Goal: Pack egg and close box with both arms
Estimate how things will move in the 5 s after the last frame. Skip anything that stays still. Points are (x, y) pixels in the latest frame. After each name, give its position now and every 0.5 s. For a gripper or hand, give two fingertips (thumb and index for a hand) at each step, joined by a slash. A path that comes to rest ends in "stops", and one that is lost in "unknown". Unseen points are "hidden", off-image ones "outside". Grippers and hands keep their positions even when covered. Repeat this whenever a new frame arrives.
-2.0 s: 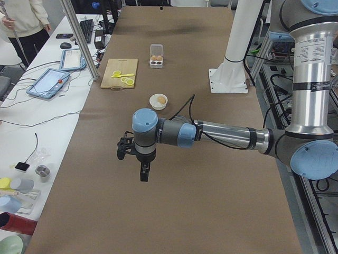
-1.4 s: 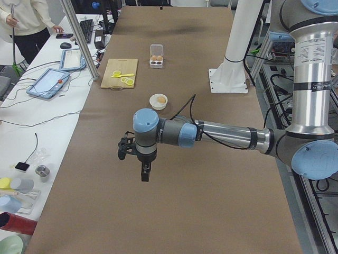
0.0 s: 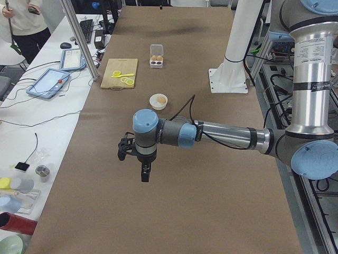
black smartphone: (34, 11) (17, 7) (21, 6) (24, 6) hidden hidden hidden hidden hidden hidden hidden
reacher stick with green handle: (11, 25) (9, 15) (9, 19) (9, 22) (9, 24) (13, 27) (20, 34) (24, 36) (26, 37) stops
hand on the left: (12, 10)/(14, 13) (14, 6)/(20, 11) (12, 7)/(17, 12) (11, 9)/(14, 13) (11, 10)/(14, 14) (14, 15)/(17, 18) (20, 23)/(22, 27) (22, 26)/(25, 30) (24, 27)/(26, 31) stops
hand on the right: (30, 6)/(37, 13) (19, 4)/(23, 11) (22, 3)/(26, 9) (24, 2)/(29, 6) (23, 1)/(28, 3) (22, 1)/(25, 2) outside outside outside outside outside
robot's left gripper: (146, 180)/(149, 162) (142, 176)/(145, 158) (133, 162)/(138, 146) (123, 140)/(129, 126) (134, 120)/(137, 108) (151, 106)/(153, 95) (155, 102)/(157, 93) (157, 103)/(160, 95) (157, 106)/(159, 97) (158, 105)/(161, 97) (159, 106)/(162, 97)

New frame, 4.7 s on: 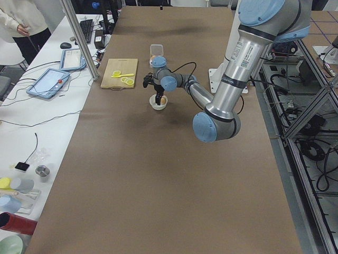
brown egg: (162, 101) (162, 101) (162, 101) (161, 101) (161, 101) (161, 101) (158, 90) (155, 79) (152, 67) (153, 61) (154, 56)
hand on the left: (26, 28)/(29, 33) (24, 28)/(27, 34) (23, 29)/(26, 34) (21, 30)/(25, 35) (21, 30)/(24, 36) (20, 29)/(23, 34) (19, 29)/(23, 34) (19, 29)/(22, 34) (19, 29)/(22, 33) (18, 27)/(22, 31) (18, 26)/(21, 30)
robot's left gripper: (159, 105)/(162, 96) (159, 106)/(162, 98) (159, 107)/(162, 99) (160, 107)/(162, 99) (160, 107)/(162, 100) (160, 105)/(162, 101) (158, 100)/(159, 95) (154, 85)/(155, 79) (152, 70)/(153, 65) (153, 62)/(153, 56) (153, 59)/(154, 54)

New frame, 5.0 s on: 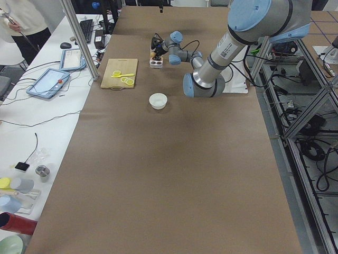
brown egg: (154, 56) (156, 58) (158, 61) (158, 61) (159, 62) (159, 62) (159, 62) (159, 62) (159, 62) (159, 62) hidden
reacher stick with green handle: (25, 36) (25, 38) (24, 39) (24, 41) stops
hand on the left: (18, 26)/(21, 30) (18, 27)/(21, 31) (18, 28)/(21, 32) (18, 31)/(22, 35) (18, 33)/(22, 38) (18, 31)/(21, 36) (17, 30)/(20, 34) (16, 30)/(19, 34) stops
robot's left gripper: (153, 59)/(154, 54) (154, 60)/(155, 55) (156, 61)/(156, 56) (156, 61)/(157, 56) (156, 62)/(157, 52) (151, 63)/(153, 53) (148, 70)/(150, 60) (146, 74)/(148, 63) (145, 77)/(147, 66) stops
robot's right gripper: (162, 12)/(162, 9) (161, 12)/(162, 9) (161, 12)/(162, 9) (161, 12)/(162, 9) (161, 12)/(162, 9) (159, 13)/(160, 10) (157, 18)/(158, 15) (158, 32)/(159, 29) (158, 41)/(158, 41) (158, 44)/(158, 44) (158, 46)/(158, 46)

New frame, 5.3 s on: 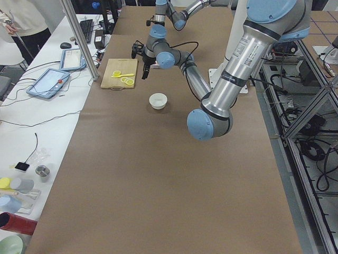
reacher stick with green handle: (23, 42) (20, 41) (17, 40) (10, 38) (3, 35) (4, 39) (7, 44) (11, 48) (14, 51) stops
hand on the left: (14, 28)/(17, 32) outside outside outside outside outside (7, 38)/(8, 43) (6, 37)/(8, 42) (6, 37)/(7, 42) (6, 37)/(7, 41) (4, 35)/(6, 39)
robot's left gripper: (143, 79)/(145, 68) (143, 79)/(145, 68) (142, 79)/(144, 68) (141, 85)/(143, 74) (133, 106)/(137, 94) (125, 133)/(130, 119) (129, 157)/(134, 142) (135, 175)/(138, 159) (140, 177)/(142, 159) (143, 181)/(145, 161) (144, 182)/(145, 163)
robot's right gripper: (158, 48)/(158, 48) (158, 52)/(158, 52) (158, 57)/(158, 57) (154, 47)/(155, 46) (152, 25)/(154, 24) (156, 13)/(155, 9) (165, 5)/outside (170, 2)/outside (171, 3)/outside (170, 5)/(170, 2) (169, 5)/(169, 1)

